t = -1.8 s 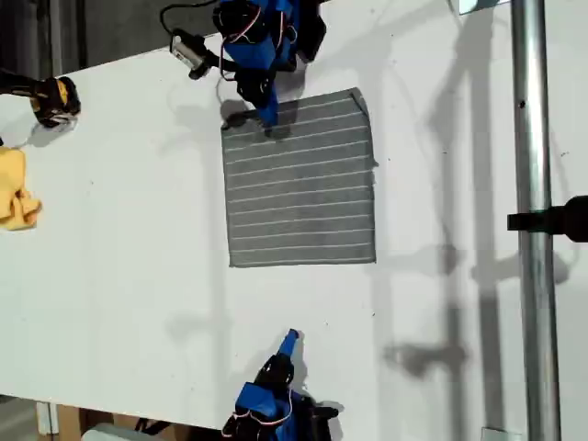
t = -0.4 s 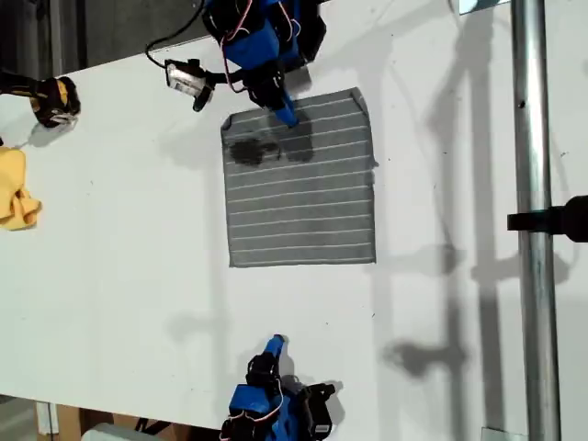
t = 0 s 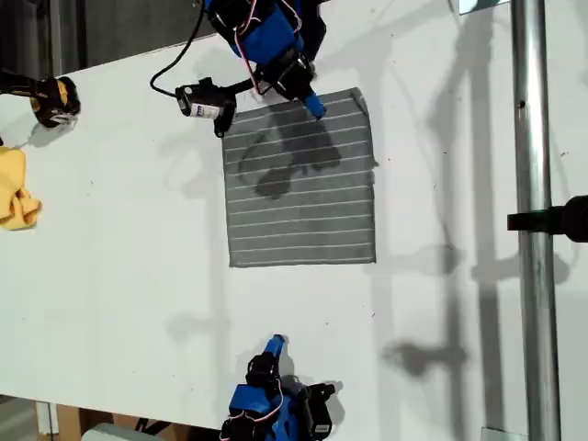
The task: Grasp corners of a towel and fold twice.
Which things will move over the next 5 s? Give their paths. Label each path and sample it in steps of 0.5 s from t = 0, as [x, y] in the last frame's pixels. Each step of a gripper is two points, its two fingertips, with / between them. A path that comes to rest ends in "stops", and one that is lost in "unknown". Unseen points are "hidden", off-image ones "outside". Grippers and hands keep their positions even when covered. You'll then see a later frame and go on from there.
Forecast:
robot's left gripper: [280, 332]/[280, 332] [280, 332]/[280, 332] [280, 332]/[281, 332] [281, 332]/[281, 332] [281, 332]/[281, 333] [281, 332]/[281, 333] [281, 332]/[281, 333] [283, 332]/[283, 332] [285, 328]/[285, 328] [299, 296]/[299, 296] [313, 268]/[313, 268]
robot's right gripper: [316, 113]/[316, 113] [327, 86]/[327, 86] [326, 83]/[348, 94] [326, 90]/[349, 108] [330, 84]/[347, 102] [341, 92]/[359, 110] [338, 94]/[352, 109] [339, 96]/[339, 96] [338, 101]/[339, 101] stops

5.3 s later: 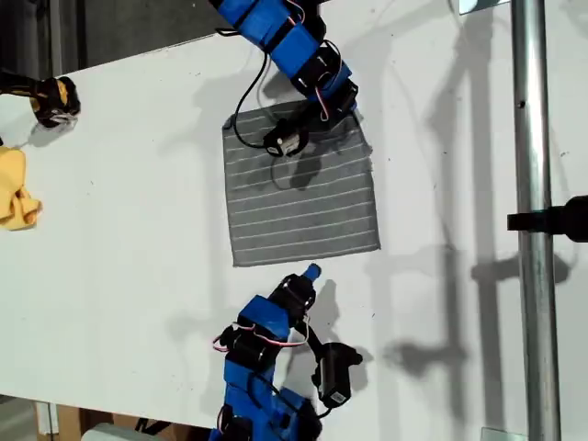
gray striped towel: [300, 181] [300, 181] [300, 181] [300, 181] [300, 181] [300, 182] [300, 184] [300, 186] [301, 189] [299, 193] [283, 195]
robot's left gripper: [323, 262]/[323, 262] [335, 264]/[320, 271] [350, 252]/[334, 260] [358, 242]/[343, 249] [369, 244]/[354, 252] [365, 240]/[358, 245] [360, 246]/[360, 247] [359, 246]/[358, 247] [361, 245]/[360, 246] [348, 256]/[348, 256] [299, 249]/[298, 249]
robot's right gripper: [338, 102]/[338, 102] [339, 102]/[339, 102] [339, 102]/[339, 102] [339, 103]/[339, 103] [339, 103]/[339, 103] [339, 103]/[339, 103] [339, 104]/[339, 104] [340, 107]/[340, 107] [346, 119]/[346, 120] [327, 119]/[328, 119] [284, 134]/[285, 135]

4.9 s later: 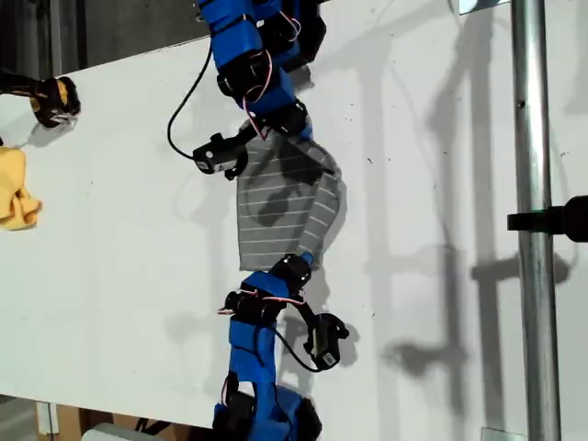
gray striped towel: [287, 196] [273, 193] [263, 192] [255, 190] stops
robot's left gripper: [312, 250]/[311, 250] [266, 248]/[266, 249] [231, 252]/[230, 252] [245, 253]/[245, 254] [255, 255]/[254, 255] [275, 254]/[274, 255] [274, 261]/[266, 278] [261, 275]/[251, 294] [264, 310]/[264, 313] [277, 321]/[277, 321] [279, 326]/[279, 326]
robot's right gripper: [296, 132]/[297, 132] [249, 136]/[249, 136] [213, 129]/[213, 129] [235, 129]/[236, 129] [255, 125]/[255, 125] [259, 116]/[259, 116] [265, 104]/[267, 128] [247, 99]/[244, 130] [257, 84]/[247, 111] [258, 84]/[247, 111] [256, 92]/[248, 125]

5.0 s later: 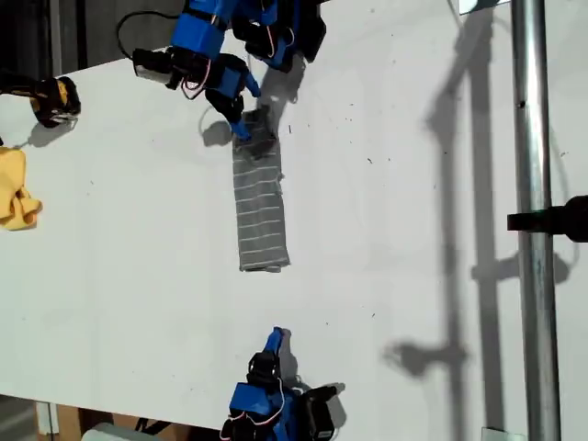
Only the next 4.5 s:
gray striped towel: [259, 189] [259, 190] [258, 197] [258, 203] [260, 192] [262, 197] [263, 212] [266, 216] stops
robot's left gripper: [279, 326]/[279, 326] [281, 329]/[281, 329] [282, 330]/[282, 330] [283, 330]/[283, 330] [284, 330]/[284, 331] [284, 330]/[284, 331] [285, 330]/[285, 331] [286, 330]/[286, 331] [287, 331]/[287, 332] [293, 334]/[293, 334]
robot's right gripper: [256, 92]/[248, 125] [261, 88]/[258, 120] [258, 106]/[255, 136] [245, 131]/[245, 134] [245, 118]/[244, 118] [246, 161]/[246, 161] [249, 205]/[249, 206] [259, 222]/[258, 239] [242, 232]/[241, 247] [203, 192]/[201, 197]

